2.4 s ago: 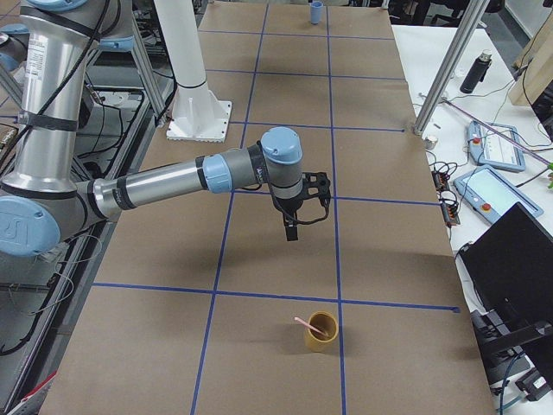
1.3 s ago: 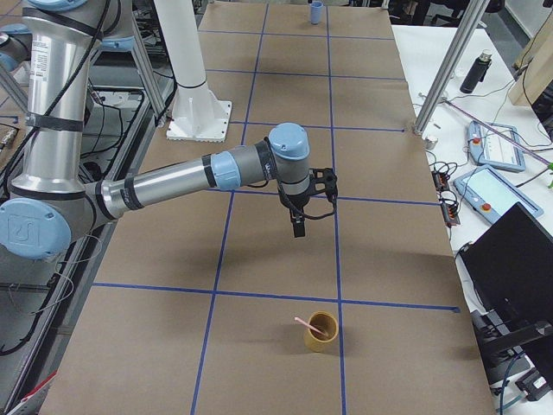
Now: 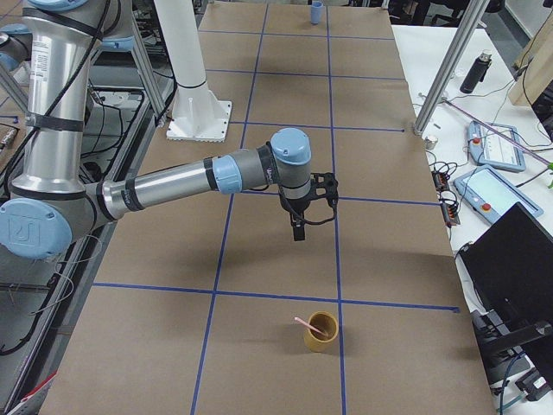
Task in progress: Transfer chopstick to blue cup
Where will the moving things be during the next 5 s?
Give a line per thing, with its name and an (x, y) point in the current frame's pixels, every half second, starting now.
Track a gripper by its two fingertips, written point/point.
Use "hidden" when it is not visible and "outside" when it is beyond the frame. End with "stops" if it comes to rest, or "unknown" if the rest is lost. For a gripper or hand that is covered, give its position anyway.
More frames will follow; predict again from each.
robot's left gripper: (310, 3)/(309, 11) (311, 7)/(307, 15) outside/(311, 7) outside/(318, 3) (315, 2)/(314, 9) (312, 4)/(312, 10) (313, 3)/(314, 10) (311, 4)/(312, 11) (312, 7)/(313, 12) (314, 12)/(314, 12) (323, 7)/(324, 7)

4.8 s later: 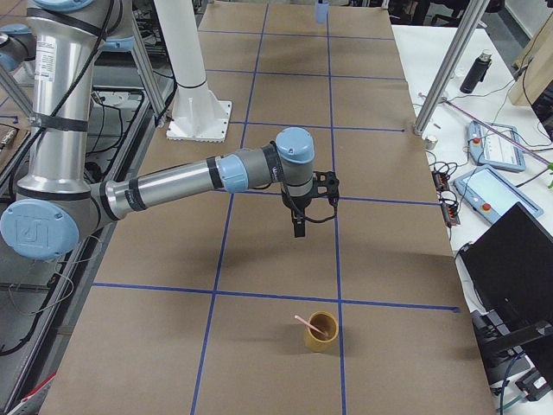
blue cup: (321, 12) (331, 15) (323, 55) (316, 96) (322, 114) (323, 115) stops
robot's left gripper: (318, 11)/(319, 11) (329, 9)/(329, 9) (321, 48)/(321, 48) (314, 93)/(314, 94) (321, 108)/(321, 109) (324, 110)/(324, 111) (326, 103)/(329, 110) (328, 81)/(332, 89) stops
robot's right gripper: (297, 210)/(300, 236) (296, 208)/(299, 235) (298, 207)/(301, 233) (298, 205)/(302, 230) (297, 204)/(302, 229) (296, 201)/(301, 227) (296, 202)/(301, 228) (293, 234)/(295, 264) (286, 289)/(285, 324) (298, 317)/(295, 353) (305, 313)/(301, 345)

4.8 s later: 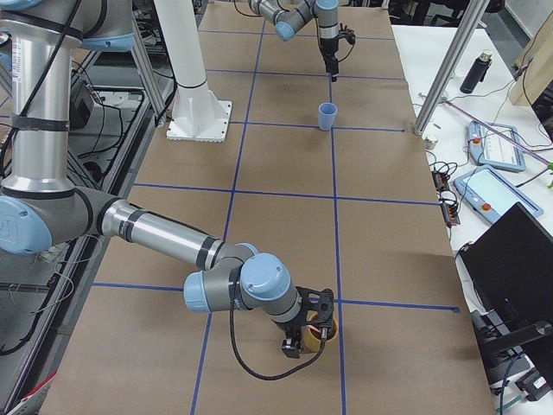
pink chopstick: (313, 326) (313, 327) (313, 324) (313, 318) (314, 309) (322, 272) (331, 227) (331, 160) (328, 95) (325, 99) (322, 102)
yellow cup: (321, 331) (321, 331) (321, 331) (323, 329) (329, 324) stops
robot's left gripper: (328, 77)/(333, 86) (328, 77)/(333, 86) (328, 77)/(333, 86) (328, 77)/(333, 85) (328, 77)/(333, 86) (328, 77)/(333, 85) (326, 64)/(328, 72) (327, 47)/(325, 56) (328, 40)/(325, 49) stops
robot's right gripper: (304, 316)/(301, 350) (305, 310)/(301, 338) (305, 315)/(303, 329) (308, 306)/(308, 310) (302, 297)/(302, 300) (292, 273)/(292, 277) (322, 208)/(322, 211) (337, 127)/(336, 130) (325, 79)/(324, 81) (319, 77)/(318, 78) (317, 88)/(316, 90)

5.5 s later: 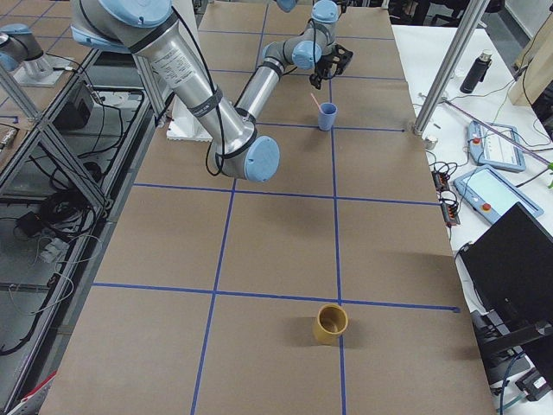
robot's left gripper: (327, 40)/(324, 49) (325, 38)/(322, 48) (322, 29)/(319, 38) (323, 13)/(319, 21) (323, 5)/(320, 11) stops
robot's right gripper: (323, 85)/(318, 91) (331, 91)/(319, 108) (324, 136)/(316, 156) (311, 187)/(309, 211) (303, 219)/(303, 246) (303, 221)/(304, 249) (303, 220)/(304, 249) (302, 218)/(303, 246) (300, 216)/(302, 244) (297, 220)/(299, 248) (300, 222)/(302, 249)

